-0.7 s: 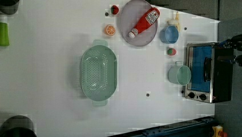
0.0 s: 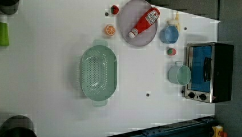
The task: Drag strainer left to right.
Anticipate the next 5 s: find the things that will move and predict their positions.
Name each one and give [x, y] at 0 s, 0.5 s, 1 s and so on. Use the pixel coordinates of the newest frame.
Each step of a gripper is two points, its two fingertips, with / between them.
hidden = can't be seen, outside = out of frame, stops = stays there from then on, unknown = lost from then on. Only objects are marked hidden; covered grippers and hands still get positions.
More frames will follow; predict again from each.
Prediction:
green oval strainer: [98, 73] [98, 73] [98, 73] [98, 73] [99, 73] [104, 72] [111, 71] [123, 70] [138, 70] [152, 69] [162, 70]
black robot gripper: outside [148, 78]/[166, 93] [109, 75]/[121, 96] [102, 74]/[110, 93] [99, 72]/[103, 90] [107, 67]/[109, 84] [117, 66]/[118, 84] [129, 66]/[130, 83] [141, 65]/[142, 82] [153, 65]/[154, 81] [161, 65]/[162, 80]

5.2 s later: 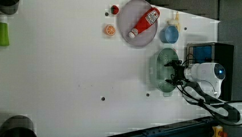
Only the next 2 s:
black robot gripper: [164, 65]/[165, 80] [165, 64]/[170, 79] [190, 61]/[196, 80] [211, 73]/[218, 91] [225, 81]/[233, 99]

